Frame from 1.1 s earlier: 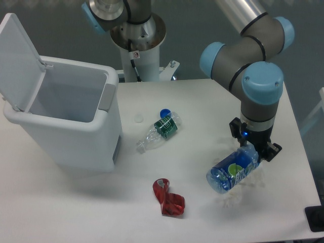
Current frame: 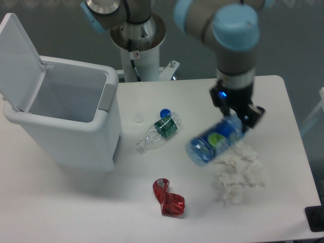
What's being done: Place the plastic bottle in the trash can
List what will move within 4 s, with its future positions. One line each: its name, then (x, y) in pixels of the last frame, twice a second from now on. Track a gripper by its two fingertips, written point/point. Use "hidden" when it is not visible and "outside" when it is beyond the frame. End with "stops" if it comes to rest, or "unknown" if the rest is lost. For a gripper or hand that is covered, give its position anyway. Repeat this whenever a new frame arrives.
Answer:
blue-labelled plastic bottle: (217, 139) (160, 105) (103, 91) (50, 95) (30, 108) (45, 106) hidden hidden hidden
black two-finger gripper: (227, 119)/(244, 131) (175, 88)/(189, 100) (121, 77)/(133, 89) (73, 83)/(84, 96) (50, 96)/(61, 110) (44, 90)/(64, 107) (85, 89)/(111, 104) (131, 89)/(164, 101) (157, 89)/(193, 99)

